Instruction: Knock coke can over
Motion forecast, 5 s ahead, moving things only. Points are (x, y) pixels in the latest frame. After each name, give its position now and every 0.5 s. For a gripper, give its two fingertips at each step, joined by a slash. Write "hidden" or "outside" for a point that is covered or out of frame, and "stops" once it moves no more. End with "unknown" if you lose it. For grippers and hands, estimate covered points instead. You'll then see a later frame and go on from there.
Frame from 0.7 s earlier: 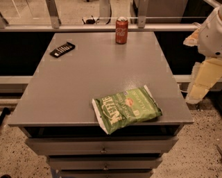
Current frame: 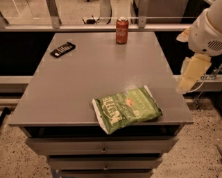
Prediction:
robot gripper: (181, 92)/(178, 39) (165, 72)/(168, 28) (154, 63)/(160, 26) (148, 61)/(155, 27) (143, 55)/(154, 24) (135, 47)/(149, 19) (126, 41)/(142, 17) (119, 40)/(136, 17) (117, 37)/(135, 15) (116, 35)/(134, 15) (116, 37)/(132, 17)

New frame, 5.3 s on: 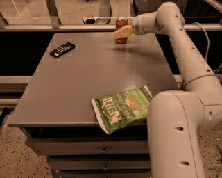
red coke can: (121, 31) (121, 30) (123, 31) (126, 33) (129, 38) (133, 42) (130, 45) (125, 47) (121, 47) (112, 53) (108, 54)
robot gripper: (114, 35)/(128, 18) (115, 32)/(123, 23) (117, 32)/(122, 26) (121, 36)/(125, 28) (126, 42)/(127, 32) (132, 49)/(130, 36) (130, 52)/(126, 39) (126, 54)/(120, 40) (122, 54)/(116, 39) (126, 58)/(112, 28) (129, 51)/(116, 13)

